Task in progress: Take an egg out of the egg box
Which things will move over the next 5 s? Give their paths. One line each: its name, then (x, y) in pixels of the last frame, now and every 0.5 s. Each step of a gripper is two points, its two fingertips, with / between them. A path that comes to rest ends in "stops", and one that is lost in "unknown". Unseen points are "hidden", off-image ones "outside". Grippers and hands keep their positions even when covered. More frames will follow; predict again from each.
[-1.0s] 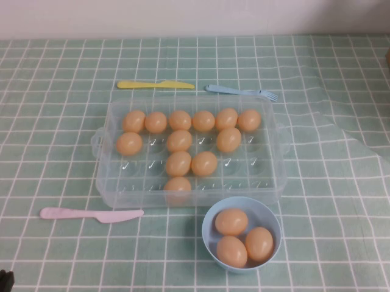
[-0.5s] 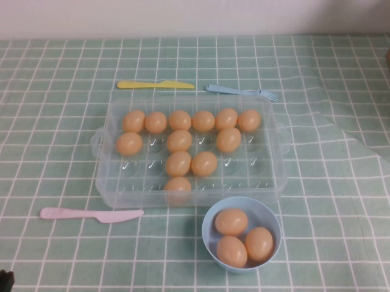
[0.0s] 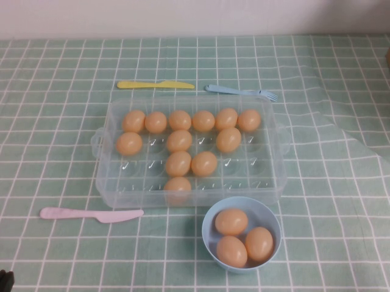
robot's right gripper: outside outside outside outside (282, 177)/(282, 177) (224, 144)/(239, 142) (211, 137)/(237, 142) (219, 132)/(245, 139) (217, 131)/(241, 139) (219, 135)/(243, 142) (221, 135)/(240, 141)

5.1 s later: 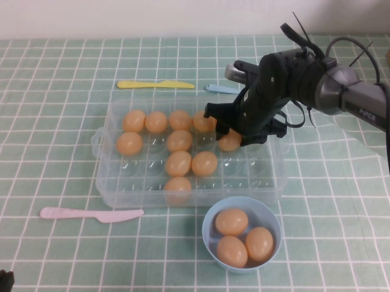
brown egg: (230, 139) (229, 141) (247, 191) (255, 231) (250, 235) (244, 230) stops
robot's right gripper: (221, 135)/(240, 141) (211, 124)/(233, 125) (238, 196)/(262, 188) (243, 233)/(265, 225) (238, 240)/(265, 230) (260, 216)/(279, 209) (350, 230)/(350, 230) outside outside outside outside

